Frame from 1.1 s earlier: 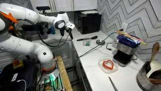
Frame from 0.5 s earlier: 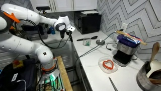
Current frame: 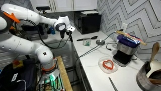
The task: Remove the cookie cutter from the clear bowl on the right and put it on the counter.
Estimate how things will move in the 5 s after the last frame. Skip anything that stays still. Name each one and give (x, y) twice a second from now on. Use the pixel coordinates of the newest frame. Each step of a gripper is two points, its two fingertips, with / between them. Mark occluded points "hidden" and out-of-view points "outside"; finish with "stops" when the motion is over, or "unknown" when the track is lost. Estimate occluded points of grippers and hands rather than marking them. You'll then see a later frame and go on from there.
gripper: (72, 42)/(71, 38) (75, 41)/(74, 37) (79, 44)/(80, 39) (78, 48)/(80, 41) (81, 49)/(81, 42) (92, 50)/(91, 42) (97, 55)/(96, 47) (103, 59)/(101, 51) (104, 65)/(101, 57) (105, 66)/(101, 60) (106, 65)/(103, 61)

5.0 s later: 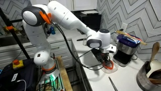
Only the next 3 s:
red heart-shaped cookie cutter: (108, 65) (108, 65) (111, 60) (105, 54) (98, 48) (101, 52) (101, 55)
gripper: (106, 65)/(103, 61) (105, 64)/(103, 62) (107, 59)/(106, 58) (93, 48)/(92, 47) (95, 46)/(94, 46) (98, 50)/(97, 50) (100, 53)/(98, 51)

